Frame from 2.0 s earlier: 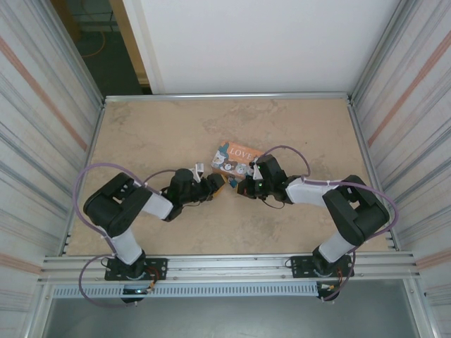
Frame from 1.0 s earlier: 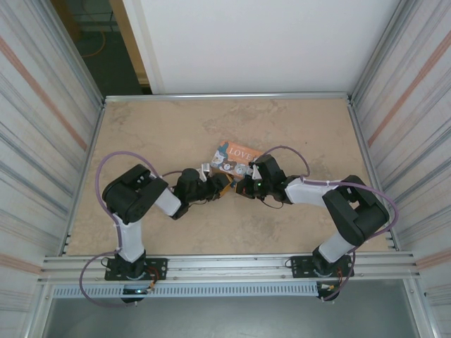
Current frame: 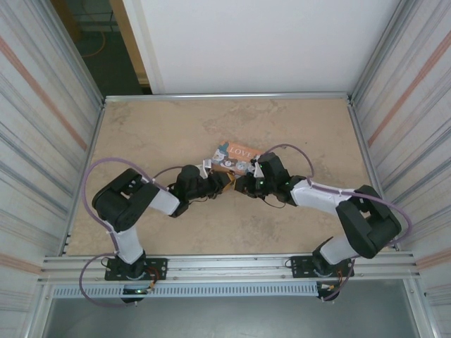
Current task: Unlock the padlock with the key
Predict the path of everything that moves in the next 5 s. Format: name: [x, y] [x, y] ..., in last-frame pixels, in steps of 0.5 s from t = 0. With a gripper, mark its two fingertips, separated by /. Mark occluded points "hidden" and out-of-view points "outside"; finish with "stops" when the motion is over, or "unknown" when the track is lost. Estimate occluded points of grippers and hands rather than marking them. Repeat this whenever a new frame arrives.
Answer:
robot's left gripper: [233, 181]/[234, 179] [229, 185]/[230, 184] [226, 187]/[227, 185] [227, 186]/[228, 185] [229, 185]/[230, 183] [229, 189]/[230, 187] stops
robot's right gripper: [234, 186]/[237, 188] [239, 184]/[253, 186] [242, 177]/[260, 173] [238, 191]/[254, 170] [241, 200]/[252, 175] [241, 208]/[250, 187] [237, 205]/[244, 189] [237, 201]/[241, 191] [233, 196]/[236, 190] stops

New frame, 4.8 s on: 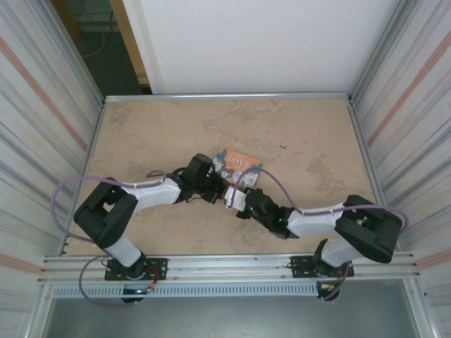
orange LOVE tin box: [237, 168] [237, 168] [239, 168] [243, 170] [249, 171] stops
small blue padlock: hidden hidden [237, 188] [241, 191] [252, 192] [256, 194] stops
small silver key: hidden hidden [241, 193] [246, 196] [257, 197] [259, 200] [261, 201] hidden hidden hidden [259, 202]
robot's left gripper: [230, 191]/[231, 189] [231, 190]/[232, 188] [235, 190]/[236, 188] [232, 197]/[237, 190] [212, 176]/[220, 170] [200, 170]/[210, 167] [194, 169]/[205, 165] [188, 171]/[206, 167] [199, 170]/[216, 166] [220, 173]/[232, 169] [229, 178]/[238, 174]
robot's right gripper: [234, 193]/[234, 192] [234, 192]/[235, 192] [239, 192]/[240, 192] [246, 197]/[247, 197] [258, 198]/[258, 198] [261, 202]/[261, 202] [262, 204]/[264, 204] [261, 202]/[273, 202] [264, 194]/[284, 196] [266, 182]/[285, 186] [260, 175]/[279, 179]

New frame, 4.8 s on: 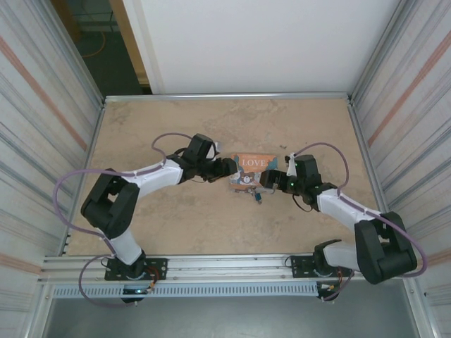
orange LOVE tin box: [253, 173] [250, 173] [246, 173] [237, 173] stops
small blue padlock: [258, 196] [256, 196] [255, 196] [249, 194] [249, 194] hidden hidden hidden hidden [244, 194] [245, 195]
small silver key: [260, 202] [258, 202] [256, 203] [251, 201] [249, 201] hidden hidden hidden hidden [242, 201] [244, 202]
robot's left gripper: [227, 175]/[237, 171] [232, 179]/[240, 175] [226, 186]/[234, 182] [219, 188]/[228, 184] [213, 177]/[222, 173] [227, 167]/[232, 165] [227, 173]/[232, 171] stops
robot's right gripper: [262, 177]/[281, 181] [257, 173]/[276, 176] [247, 169]/[267, 170] [238, 163]/[256, 163] [251, 164]/[269, 163] [246, 184]/[260, 182] [241, 192]/[254, 190] [240, 191]/[251, 188] [238, 192]/[247, 190] [239, 192]/[245, 190] [243, 192]/[245, 191]

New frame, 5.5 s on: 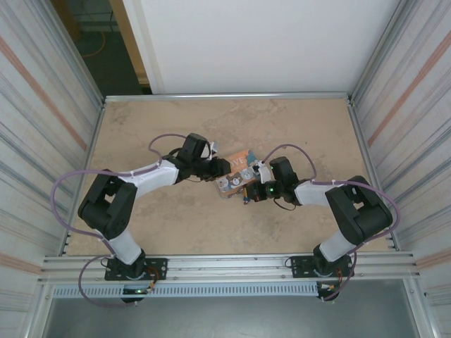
small blue padlock: [246, 196] [248, 196] [250, 195] [251, 194] [252, 193] [251, 192] [251, 190] [251, 189] [251, 188] [251, 187] [257, 184]
small silver key: [245, 204] [247, 203] [248, 202] [249, 201] [249, 200] [249, 199] [248, 197] [248, 196] [248, 194] [248, 193] [253, 190]
robot's right gripper: [244, 192]/[245, 192] [248, 191]/[248, 191] [251, 189]/[251, 189] [251, 189]/[251, 189] [251, 187]/[252, 188] [252, 187]/[252, 187] [251, 185]/[252, 185] [251, 184]/[251, 184] [251, 183]/[251, 183] [252, 181]/[252, 181] [254, 179]/[254, 179]

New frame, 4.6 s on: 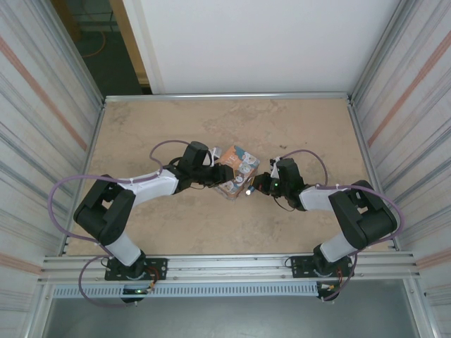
orange LOVE tin box: [235, 173] [234, 171] [232, 168] [228, 161] stops
small blue padlock: [252, 187] [258, 183] [264, 180] [268, 185] [271, 189] [269, 188] [267, 189] [264, 190] [261, 192] [261, 198] [254, 212]
small silver key: [248, 192] [254, 189] [260, 186] [266, 192] [269, 196] [268, 194] [265, 196] [263, 197] [261, 199] [260, 206] [254, 220]
robot's left gripper: [231, 180]/[236, 178] [230, 179]/[234, 177] [223, 173]/[228, 170] [219, 163]/[225, 159] [214, 161]/[222, 158] [197, 156]/[207, 154] [165, 161]/[184, 162] [141, 162]/[168, 169] [150, 170]/[175, 181] [148, 169]/[173, 179] [148, 169]/[173, 178]
robot's right gripper: [252, 181]/[252, 181] [256, 177]/[256, 177] [266, 175]/[266, 175] [270, 181]/[271, 181] [272, 184]/[273, 184] [271, 182]/[271, 182] [267, 181]/[267, 181] [263, 181]/[263, 181] [261, 185]/[262, 185] [260, 192]/[260, 192] [251, 208]/[251, 208]

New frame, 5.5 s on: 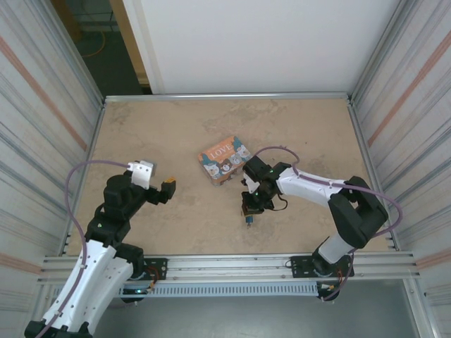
robot's left gripper: [148, 169]/[173, 179] [148, 169]/[173, 179] [148, 169]/[173, 179] [148, 169]/[173, 179] [148, 169]/[173, 179] [143, 168]/[169, 177] [140, 169]/[167, 177] [140, 169]/[166, 177] [140, 169]/[166, 176] [140, 171]/[166, 177] [138, 163]/[165, 166]
robot's right gripper: [246, 214]/[246, 214] [244, 215]/[244, 215] [243, 215]/[244, 215] [242, 214]/[244, 214] [241, 210]/[249, 209] [247, 191]/[259, 191] [265, 171]/[282, 172] [293, 158]/[317, 163] [296, 163]/[320, 163] [298, 161]/[321, 161] [302, 154]/[325, 156]

